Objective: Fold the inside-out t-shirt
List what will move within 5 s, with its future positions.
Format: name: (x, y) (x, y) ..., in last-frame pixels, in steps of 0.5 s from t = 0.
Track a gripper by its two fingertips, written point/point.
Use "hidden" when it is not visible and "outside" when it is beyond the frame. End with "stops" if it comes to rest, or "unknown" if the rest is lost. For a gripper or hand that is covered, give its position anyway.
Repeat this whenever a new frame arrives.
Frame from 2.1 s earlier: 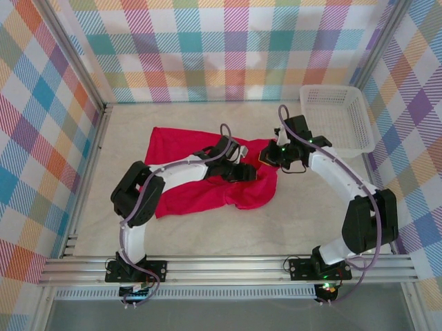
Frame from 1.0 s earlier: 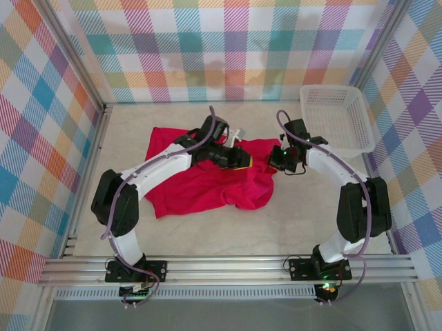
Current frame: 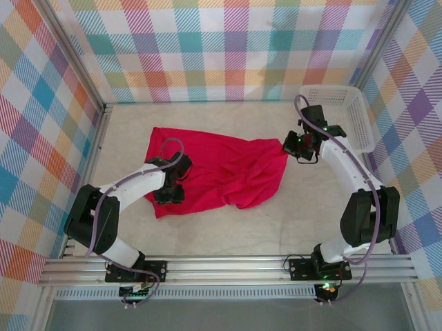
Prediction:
red t-shirt: (209, 171) (211, 171) (212, 171) (218, 170) (220, 170) (220, 170) (230, 160) (230, 166) (229, 171) (232, 168) (235, 166)
robot's left gripper: (166, 202)/(174, 202) (159, 207)/(166, 207) (157, 206)/(158, 206) (165, 176)/(165, 176) (171, 188)/(180, 188) (169, 201)/(178, 201) (175, 176)/(175, 176) (169, 147)/(171, 147) (185, 172)/(188, 172) (190, 213)/(200, 213) (195, 210)/(195, 210)
robot's right gripper: (287, 150)/(287, 150) (293, 149)/(293, 149) (298, 144)/(298, 144) (309, 138)/(310, 138) (310, 137)/(311, 137) (309, 137)/(309, 137) (310, 130)/(310, 130) (319, 127)/(319, 127) (322, 131)/(323, 131) (315, 139)/(315, 139) (314, 138)/(314, 138)

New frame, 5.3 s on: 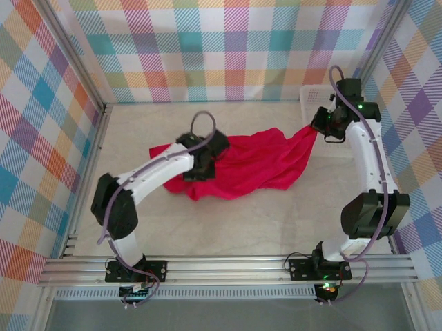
red t-shirt: (236, 164) (231, 153) (225, 141) (214, 160) (205, 175) (205, 175) (201, 171) (197, 168) (195, 168) stops
robot's left gripper: (197, 177)/(198, 177) (120, 102)/(121, 102) (124, 96)/(125, 96) (146, 106)/(151, 102) (155, 166)/(167, 161) (167, 202)/(178, 198) (165, 204)/(165, 203) (168, 193)/(170, 192) (203, 178)/(212, 177) (226, 172)/(236, 171) (228, 165)/(229, 165)
robot's right gripper: (318, 127)/(318, 127) (330, 103)/(331, 103) (344, 91)/(344, 91) (300, 85)/(304, 87) (246, 154)/(258, 154) (240, 211)/(255, 212) (245, 188)/(246, 188) (250, 145)/(259, 149) (243, 163)/(252, 166) (252, 170)/(252, 170) (254, 170)/(255, 170)

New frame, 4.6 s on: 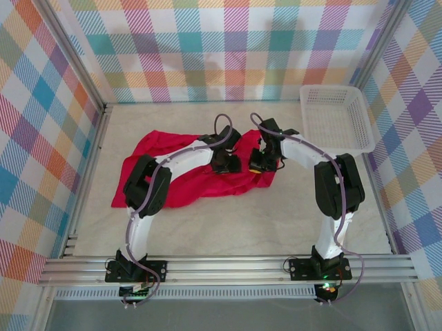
robot's left gripper: (227, 171)/(237, 171) (227, 162)/(228, 162) (227, 158)/(227, 158) (227, 157)/(227, 157) (219, 146)/(220, 146) (223, 153)/(224, 153) (225, 166)/(235, 162) (231, 162)/(232, 161) (231, 153)/(231, 153) (230, 156)/(230, 155) (228, 156)/(228, 155)
robot's right gripper: (252, 170)/(252, 170) (258, 167)/(258, 167) (255, 154)/(257, 155) (234, 170)/(241, 172) (229, 162)/(230, 163) (253, 158)/(253, 158) (253, 162)/(253, 162) (254, 163)/(254, 163) (256, 162)/(261, 164) (240, 165)/(248, 167) (241, 159)/(242, 159)

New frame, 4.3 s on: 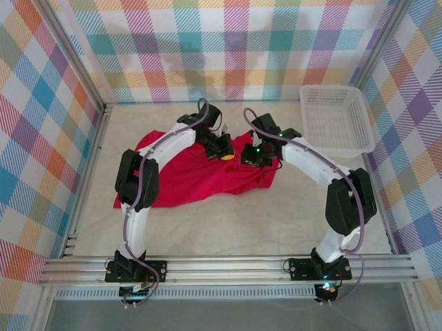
red t-shirt: (195, 168) (195, 168) (195, 168) (195, 168) (195, 168) (195, 168) (195, 168) (196, 168) (196, 168) (200, 169) (204, 169)
robot's left gripper: (232, 156)/(232, 156) (229, 154)/(229, 154) (225, 154)/(226, 153) (225, 155)/(225, 154) (225, 155)/(225, 154) (224, 157)/(224, 157) (221, 160)/(221, 160) (222, 160)/(222, 159) (199, 156)/(207, 152) (147, 188)/(157, 183) (145, 192)/(155, 187)
robot's right gripper: (244, 161)/(249, 162) (238, 163)/(247, 164) (243, 154)/(245, 154) (236, 162)/(245, 162) (240, 168)/(244, 168) (242, 163)/(243, 163) (246, 173)/(246, 172) (257, 183)/(262, 183) (233, 176)/(243, 175) (242, 172)/(242, 172) (275, 166)/(278, 166)

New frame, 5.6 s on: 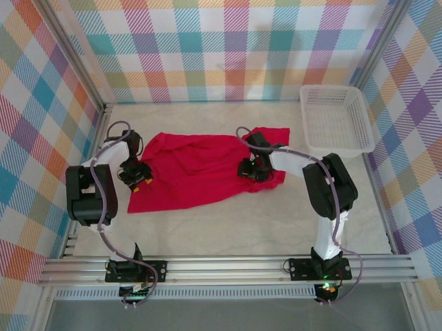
red t-shirt: (207, 169) (216, 170) (217, 170) (218, 169) (219, 168) (220, 167) (217, 168) (217, 168) (217, 168) (219, 159) (220, 115)
robot's left gripper: (138, 189)/(147, 183) (142, 193)/(149, 187) (147, 196)/(152, 192) (148, 194)/(149, 194) (146, 188)/(146, 188) (143, 167)/(144, 167) (139, 165)/(139, 165) (140, 165)/(141, 165) (140, 162)/(141, 161) (143, 159)/(143, 159) (97, 71)/(97, 71)
robot's right gripper: (242, 174)/(252, 177) (256, 172)/(266, 175) (256, 173)/(267, 176) (257, 174)/(267, 177) (257, 174)/(267, 177) (265, 163)/(277, 165) (280, 165)/(292, 168) (283, 165)/(284, 165) (285, 148)/(286, 148) (277, 139)/(278, 140) (318, 37)/(319, 37)

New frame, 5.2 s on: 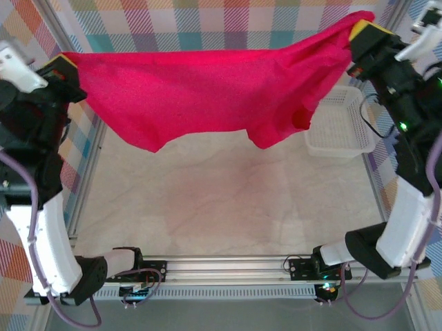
red t-shirt: (220, 90) (218, 147) (226, 118) (224, 120) (219, 159) (222, 181) (222, 183) (225, 178) (226, 177) (227, 177) (229, 174)
robot's left gripper: (63, 57)/(63, 57) (97, 71)/(97, 71) (103, 85)/(104, 85) (44, 83)/(45, 82) (95, 80)/(96, 79) (144, 117)/(149, 115) (149, 155)/(155, 151) (154, 168)/(160, 164) (140, 156)/(145, 152) (141, 215)/(146, 210) (150, 206)/(150, 206)
robot's right gripper: (360, 22)/(360, 22) (317, 39)/(318, 39) (317, 48)/(318, 48) (385, 54)/(386, 54) (325, 34)/(326, 34) (252, 80)/(265, 81) (248, 139)/(263, 142) (257, 150)/(271, 155) (256, 143)/(270, 147) (219, 187)/(231, 189) (228, 174)/(238, 178)

